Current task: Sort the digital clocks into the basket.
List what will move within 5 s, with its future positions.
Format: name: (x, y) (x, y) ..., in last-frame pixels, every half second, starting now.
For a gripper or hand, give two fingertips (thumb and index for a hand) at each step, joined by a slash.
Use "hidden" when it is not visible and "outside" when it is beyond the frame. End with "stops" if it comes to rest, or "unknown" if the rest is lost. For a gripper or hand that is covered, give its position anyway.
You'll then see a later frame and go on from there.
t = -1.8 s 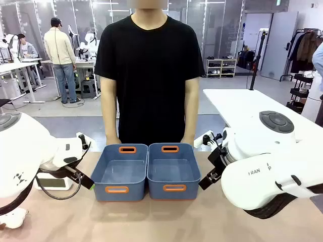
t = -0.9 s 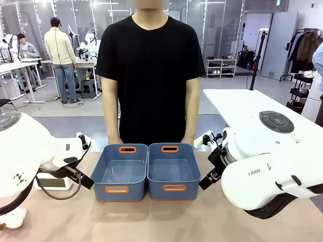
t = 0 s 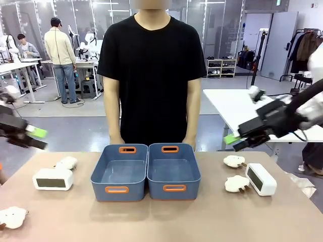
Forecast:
white cloud plush toy: (235, 161) (235, 161) (235, 161) (235, 161) (235, 161) (228, 160) (215, 140) (144, 127) (136, 143) (128, 160) (123, 170)
hand on the left: (124, 151)/(119, 156) (125, 151)/(120, 156) (126, 151)/(121, 156) (126, 150)/(121, 156) (130, 149)/(125, 154) (137, 146)/(133, 151) (140, 143)/(135, 150) (130, 143)/(126, 149) (127, 147)/(123, 153) (124, 151)/(120, 157) (128, 151)/(124, 157)
hand on the right: (183, 149)/(188, 154) (184, 148)/(189, 154) (185, 148)/(190, 153) (191, 144)/(196, 148) (224, 155)/(237, 160) (219, 161)/(232, 165) (207, 136)/(218, 149) (145, 119)/(139, 130) (162, 124)/(160, 132) (180, 128)/(181, 135) (195, 135)/(199, 139)
robot's left gripper: (44, 136)/(46, 146) outside outside outside outside outside outside outside outside outside (30, 163)/(42, 144)
robot's right gripper: (235, 150)/(228, 141) (310, 165)/(317, 145) outside outside stops

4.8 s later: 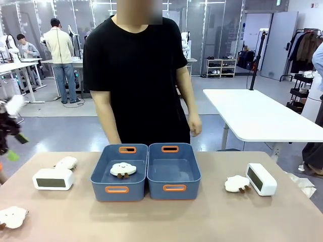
white digital clock: (53, 179) (53, 179) (53, 179) (53, 179) (53, 179) (52, 180) (51, 181) (51, 181) (69, 135) (122, 146) (175, 157)
white cloud plush toy: (66, 164) (66, 164) (66, 164) (66, 164) (66, 164) (66, 164) (66, 164) (66, 164) (66, 164) (79, 154) (92, 143)
hand on the left: (123, 154)/(119, 160) (137, 148)/(133, 154) (152, 142)/(147, 148) (139, 143)/(135, 148) (126, 143)/(122, 149) (116, 145)/(112, 150) (109, 146)/(104, 152) (107, 145)/(102, 151) (78, 155)/(62, 156) (88, 147)/(75, 153) (99, 140)/(88, 149)
hand on the right: (191, 131)/(194, 136) (202, 140)/(206, 144) (213, 149)/(218, 152) (200, 148)/(204, 152) (186, 147)/(191, 153) (177, 147)/(181, 153) (171, 146)/(174, 152) (173, 145)/(177, 151) (184, 146)/(190, 152) stops
robot's left gripper: (16, 160)/(26, 143) (31, 165)/(44, 147) (34, 165)/(46, 147) (47, 178)/(58, 162) (54, 190)/(63, 177) (53, 191)/(59, 184) (53, 191)/(59, 183) (53, 190)/(59, 182) (74, 146)/(81, 138) (166, 147)/(169, 139) (178, 158)/(180, 150)

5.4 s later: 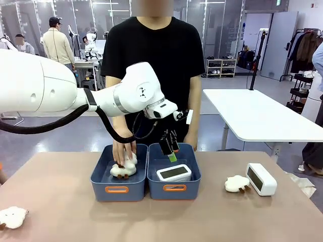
white cloud plush toy: (237, 184) (237, 184) (237, 184) (237, 184) (237, 184) (237, 184) (237, 184) (237, 184) (237, 184) (222, 171) (189, 152)
hand on the left: (134, 153)/(130, 160) (131, 136)/(126, 143) (133, 135)/(129, 141) (132, 141)/(127, 148) (130, 147)/(126, 153) (129, 148)/(125, 154) (148, 144)/(143, 150) (151, 143)/(146, 149) (149, 141)/(145, 146) (147, 140)/(143, 145) (142, 139)/(137, 145)
hand on the right: (184, 146)/(190, 151) (197, 148)/(202, 152) (201, 149)/(205, 152) (189, 144)/(194, 150) (190, 143)/(194, 148) (187, 143)/(192, 150) (199, 148)/(204, 152) (202, 149)/(207, 153) (218, 168)/(227, 176) (212, 164)/(221, 173) (185, 146)/(189, 154)
robot's left gripper: (175, 161)/(178, 150) (167, 156)/(170, 145) (156, 156)/(161, 146) (138, 146)/(143, 138) (44, 145)/(48, 143) outside stops

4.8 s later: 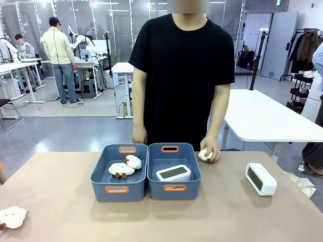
white digital clock: (261, 179) (261, 179) (261, 179) (261, 179) (261, 179) (260, 179) (260, 179) (251, 166) (219, 146) (185, 150) (170, 161)
white cloud plush toy: (207, 155) (163, 146) (127, 163) (123, 177) stops
white cloud plush toy: (12, 218) (12, 218) (12, 218) (12, 218) (12, 218) (12, 218) (12, 218) (12, 218) (12, 218) (12, 218) (26, 211)
hand on the left: (146, 139)/(142, 145) (135, 141)/(130, 147) (122, 141)/(117, 146) (117, 144)/(112, 150) (117, 150)/(113, 156) (118, 150)/(113, 156) (118, 150)/(113, 156) (124, 147)/(119, 153) (102, 145)/(96, 149) (53, 170)/(37, 175) (42, 193)/(21, 204)
hand on the right: (201, 149)/(206, 157) (161, 140)/(163, 150) (125, 153)/(121, 164) (121, 138)/(117, 148) (174, 133)/(176, 140) (182, 138)/(185, 144) (175, 144)/(179, 150) (186, 147)/(191, 152) (194, 148)/(199, 154) (178, 144)/(182, 151) (164, 141)/(168, 148)
robot's right gripper: outside outside/(317, 146) (293, 156)/(271, 155) (291, 162)/(269, 163) (281, 163)/(261, 167) (269, 174)/(250, 178) (265, 183)/(251, 187) (259, 174)/(249, 176) (223, 149)/(215, 152) (182, 153)/(174, 156) (174, 164)/(166, 167)

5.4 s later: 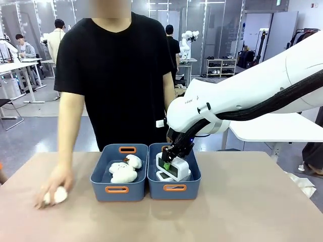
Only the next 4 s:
white cloud plush toy: (54, 196) (84, 183) (113, 170) (125, 166) stops
hand on the left: (68, 191)/(52, 205) (96, 178)/(83, 191) (124, 165)/(114, 177) (130, 157)/(122, 166) (121, 152)/(115, 158) (119, 151)/(114, 156) (121, 152)/(116, 158) (136, 148)/(132, 154) (141, 144)/(136, 150)
hand on the right: (166, 139)/(171, 145) (180, 143)/(184, 148) (194, 147)/(198, 151) (196, 148)/(201, 152) (190, 146)/(195, 151) (188, 144)/(193, 150) (188, 143)/(194, 150) (194, 148)/(199, 152) (195, 150)/(200, 154)
robot's right gripper: (179, 163)/(165, 168) (181, 160)/(165, 165) (197, 146)/(181, 148) (271, 151)/(266, 140) (300, 170)/(301, 154) (300, 163)/(301, 148) stops

